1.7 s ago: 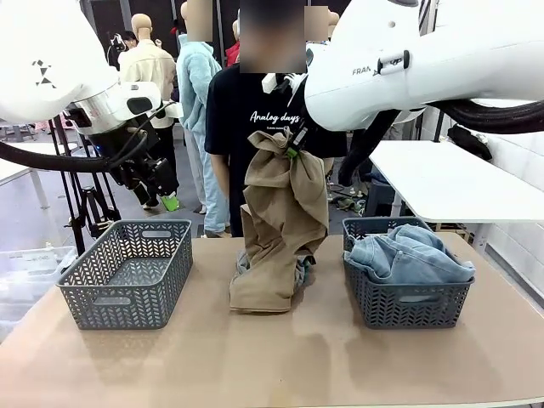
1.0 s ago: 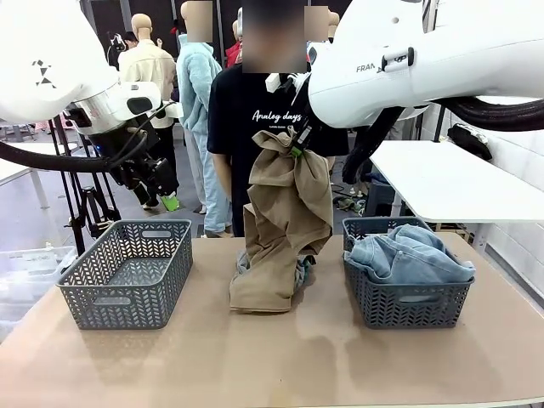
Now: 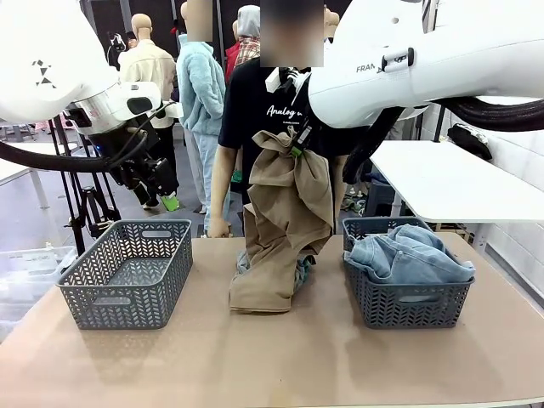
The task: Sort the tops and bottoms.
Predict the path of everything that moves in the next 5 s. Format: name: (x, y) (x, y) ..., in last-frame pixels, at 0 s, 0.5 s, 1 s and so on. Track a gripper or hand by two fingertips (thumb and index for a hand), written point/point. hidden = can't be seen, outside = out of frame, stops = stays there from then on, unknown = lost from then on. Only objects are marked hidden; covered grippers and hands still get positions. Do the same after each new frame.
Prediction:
khaki trousers: (283, 221) (283, 221) (283, 221) (283, 221) (283, 221) (283, 221) (283, 221) (264, 196) (240, 166) (184, 94) (158, 89)
human hand: (225, 236)/(215, 242) (172, 179)/(157, 189) (154, 161)/(141, 179) (156, 167)/(146, 188) (155, 173)/(145, 195) (150, 184)/(144, 204) (158, 184)/(153, 204) (159, 181)/(154, 200) (158, 177)/(154, 196) (151, 172)/(146, 190) (133, 171)/(126, 189)
robot's left gripper: (173, 207)/(147, 201) (173, 207)/(147, 201) (173, 207)/(147, 201) (173, 207)/(147, 201) (173, 207)/(147, 201) (132, 188)/(107, 182) (84, 176)/(58, 169) stops
robot's right gripper: (297, 150)/(295, 152) (297, 150)/(295, 152) (297, 150)/(295, 152) (297, 150)/(295, 152) (297, 150)/(295, 152) (297, 150)/(296, 152) (297, 150)/(296, 152) (286, 130)/(285, 131) (236, 59)/(235, 60) outside/(191, 0) outside

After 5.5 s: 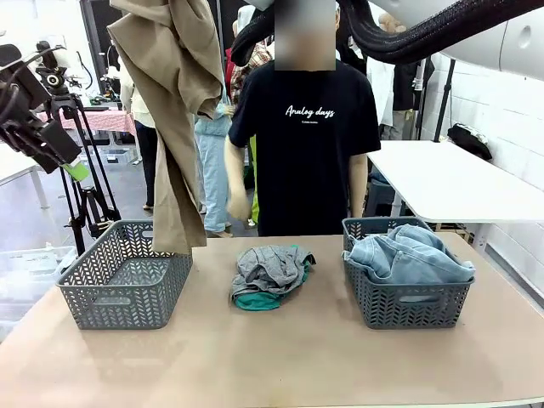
khaki trousers: (172, 94) (155, 100) (131, 158) (129, 202) (135, 224) (140, 247) (134, 248) (133, 249) (137, 253) (142, 259) (144, 262)
human hand: (247, 217)/(241, 223) (256, 241)/(251, 247) (256, 241)/(251, 247) outside outside outside outside outside outside outside outside
robot's right gripper: outside outside/(151, 0) (134, 91)/(132, 92) (120, 167)/(119, 168) (122, 170)/(121, 171) (146, 208)/(145, 209) (132, 204)/(131, 205) (138, 195)/(128, 202) (149, 177)/(128, 187) stops

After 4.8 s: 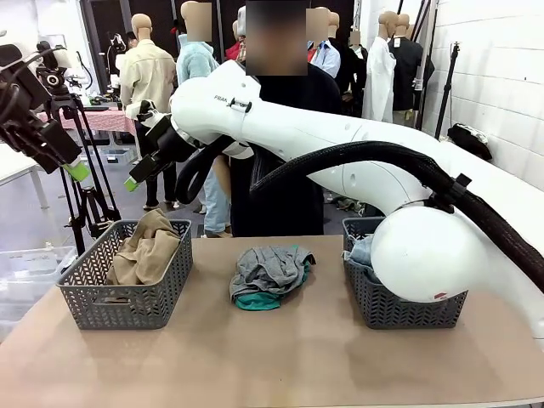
robot's left gripper: (83, 177)/(57, 170) (83, 177)/(57, 170) (83, 177)/(57, 170) (83, 177)/(57, 170) (83, 177)/(56, 170) (83, 177)/(56, 170) (83, 176)/(57, 170) (83, 176)/(57, 170) (83, 176)/(56, 170) (83, 176)/(56, 170) (108, 178)/(82, 169)
robot's right gripper: (151, 175)/(130, 184) (151, 176)/(130, 185) (151, 176)/(130, 185) (151, 176)/(130, 185) (168, 154)/(147, 160) (240, 159)/(217, 157) (309, 194)/(286, 191) (326, 203)/(302, 202) (348, 193)/(323, 195) (434, 193)/(407, 202) (434, 194)/(408, 202)

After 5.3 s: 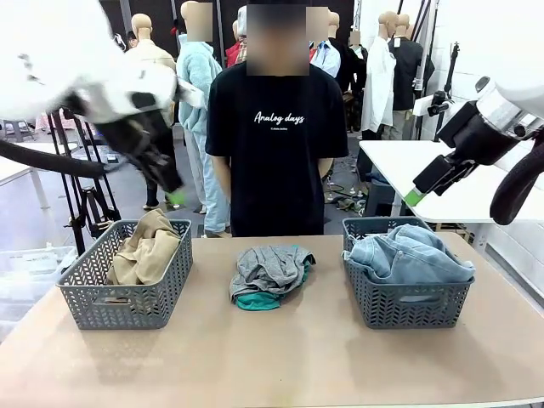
robot's left gripper: (178, 199)/(156, 182) (235, 230)/(217, 213) (240, 248)/(222, 234) (226, 246)/(206, 233) (269, 259)/(251, 247) (280, 265)/(264, 254) (276, 271)/(261, 260) (275, 274)/(260, 261) (278, 279)/(267, 269) (271, 279)/(269, 277) (271, 265)/(271, 265)

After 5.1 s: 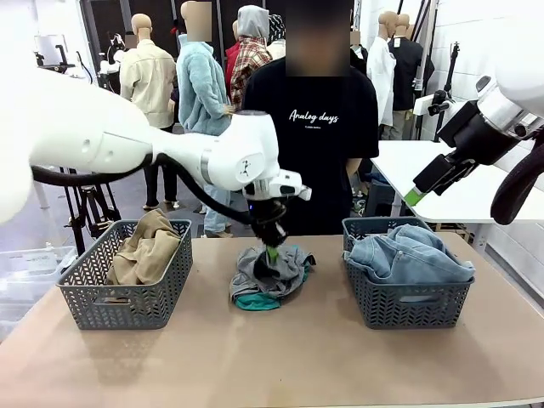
grey T-shirt: (269, 273) (267, 243) (264, 213) (262, 183) (265, 173) (261, 177) stops
human hand: outside outside outside outside outside outside outside (213, 228)/(204, 233) (158, 190)/(150, 195) (147, 187)/(139, 198) (144, 189)/(138, 203)
robot's left gripper: (273, 252)/(273, 252) (277, 191)/(277, 190) (276, 199)/(275, 198) (256, 103)/(256, 102) (259, 90)/(259, 89) stops

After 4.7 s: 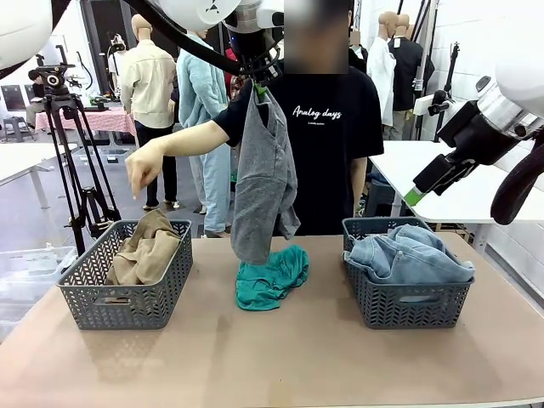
grey T-shirt: (264, 181) (260, 181) (267, 182) (241, 156) (141, 161) (105, 185) (129, 180) (126, 191) (136, 212) (133, 219) (133, 219)
human hand: (143, 185)/(135, 199) (145, 191)/(139, 207) (145, 190)/(139, 205) (144, 185)/(139, 201) outside (237, 200)/(230, 204) outside outside outside outside outside
robot's left gripper: (259, 89)/(259, 88) (259, 89)/(259, 88) (259, 89)/(259, 89) (226, 58)/(225, 57) (130, 54)/(130, 53) (97, 72)/(96, 71) (103, 68)/(103, 67) (111, 80)/(110, 79) (107, 124)/(106, 123) (113, 143)/(113, 143) (117, 159)/(116, 159)

